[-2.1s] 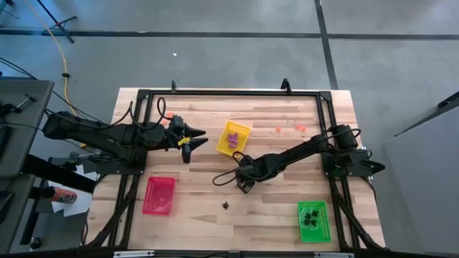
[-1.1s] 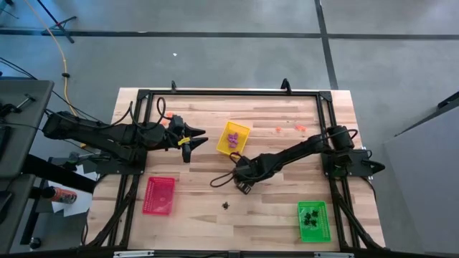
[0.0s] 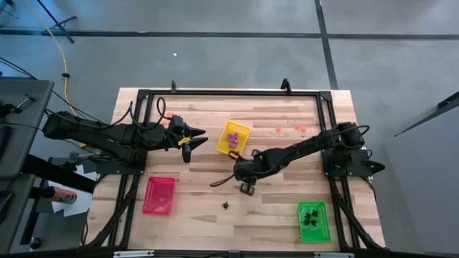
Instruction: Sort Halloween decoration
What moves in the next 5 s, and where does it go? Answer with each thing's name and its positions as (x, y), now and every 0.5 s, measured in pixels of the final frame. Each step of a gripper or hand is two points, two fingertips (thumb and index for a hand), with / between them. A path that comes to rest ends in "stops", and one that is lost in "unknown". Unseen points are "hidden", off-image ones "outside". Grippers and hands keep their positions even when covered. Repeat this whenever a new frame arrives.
robot's right gripper: (244, 177)/(246, 172) (254, 181)/(249, 169) (254, 183)/(247, 172) (253, 181)/(249, 174) (252, 180)/(250, 178) (250, 179)/(249, 178) (249, 180)/(249, 179) (247, 185)/(245, 175) (244, 181)/(246, 171) (246, 177)/(250, 172) (247, 176)/(247, 176)

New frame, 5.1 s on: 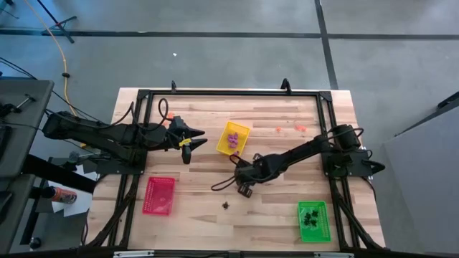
black toy spider: hidden hidden (266, 153) (251, 145) (242, 142) (249, 151) (256, 160) (272, 183) (287, 206) hidden hidden
robot's left gripper: (205, 133)/(207, 140) (205, 134)/(207, 140) (204, 134)/(207, 140) (226, 139)/(227, 147) (229, 140)/(229, 148) (225, 138)/(226, 146) (209, 129)/(211, 137) (211, 135)/(213, 142) stops
robot's right gripper: (245, 176)/(245, 176) (244, 171)/(244, 171) (265, 151)/(265, 151) (251, 134)/(251, 134) (235, 135)/(235, 135) (236, 137)/(236, 137) (253, 156)/(253, 156) (271, 197)/(271, 197) (287, 214)/(287, 214) (300, 216)/(300, 216) (311, 214)/(311, 214)

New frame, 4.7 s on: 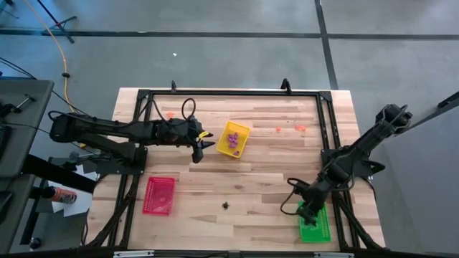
robot's left gripper: (213, 136)/(215, 143) (213, 136)/(215, 142) (214, 138)/(216, 144) (215, 144)/(216, 149) (208, 139)/(208, 145) (199, 141)/(198, 147) stops
robot's right gripper: (306, 217)/(306, 217) (309, 214)/(311, 213) (298, 220)/(301, 215) (247, 201)/(246, 191) (231, 213)/(227, 204) (230, 211)/(226, 204) (231, 209)/(226, 201) (236, 207)/(232, 198) (239, 205)/(234, 198) (241, 203)/(235, 197) (237, 201)/(236, 200)

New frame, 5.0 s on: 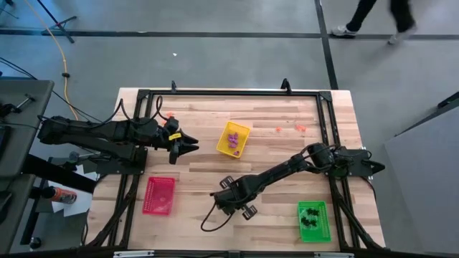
black toy spider: hidden hidden hidden hidden (235, 202) (235, 202) (235, 202) hidden hidden (243, 165) (243, 165)
robot's left gripper: (198, 143)/(199, 148) (198, 142)/(199, 148) (201, 146)/(201, 151) (221, 190)/(221, 192) (229, 199)/(229, 199) (231, 199)/(231, 199) (230, 200)/(230, 200) (230, 200)/(230, 200) (230, 200)/(230, 200) (219, 177)/(219, 177) (216, 157)/(216, 157)
robot's right gripper: (237, 201)/(236, 200) (231, 200)/(231, 200) (246, 199)/(246, 199) (249, 215)/(249, 215) (240, 212)/(240, 212) (242, 205)/(242, 205) (236, 202)/(236, 202) (233, 200)/(233, 200) (229, 194)/(229, 194) (251, 175)/(251, 175) (249, 166)/(253, 167)

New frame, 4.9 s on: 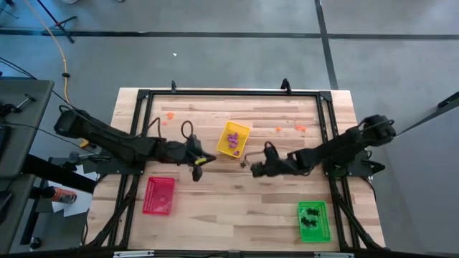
human hand: outside outside outside outside outside (275, 7)/(271, 10) (285, 17)/(289, 20) (354, 46)/(358, 50) (405, 60)/(409, 64) (410, 41)/(415, 45) (410, 40)/(415, 44)
robot's right gripper: (251, 170)/(253, 170) (243, 164)/(250, 166) (239, 166)/(246, 168) (241, 164)/(248, 166) (247, 164)/(248, 164) (248, 165)/(248, 165) (243, 163)/(243, 163) (247, 168)/(250, 167) stops

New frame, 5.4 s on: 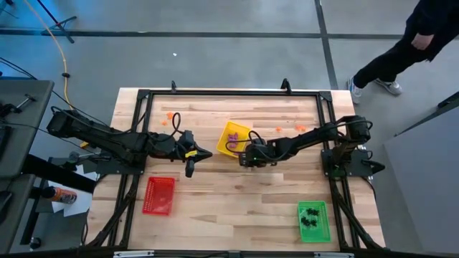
black toy spider: hidden hidden hidden (235, 137) (236, 143) (247, 168) (283, 235) hidden hidden hidden hidden
human hand: (412, 44)/(417, 48) (415, 45)/(419, 50) (410, 43)/(415, 47) (406, 42)/(411, 46) (403, 42)/(408, 46) (400, 43)/(405, 47) (394, 43)/(398, 47) (379, 38)/(384, 43) (365, 34)/(369, 39) (374, 38)/(378, 43) (382, 43)/(387, 48)
robot's left gripper: (212, 155)/(212, 155) (212, 156)/(212, 156) (205, 165)/(205, 165) (199, 147)/(199, 147) (202, 136)/(202, 136) stops
robot's right gripper: (247, 166)/(250, 166) (250, 165)/(250, 165) (253, 159)/(253, 159) (243, 136)/(243, 136) (239, 136)/(239, 136) (243, 167)/(243, 167) (296, 238)/(296, 238) (313, 217)/(313, 217) (312, 219)/(312, 219) (314, 214)/(314, 214) (311, 218)/(318, 215)

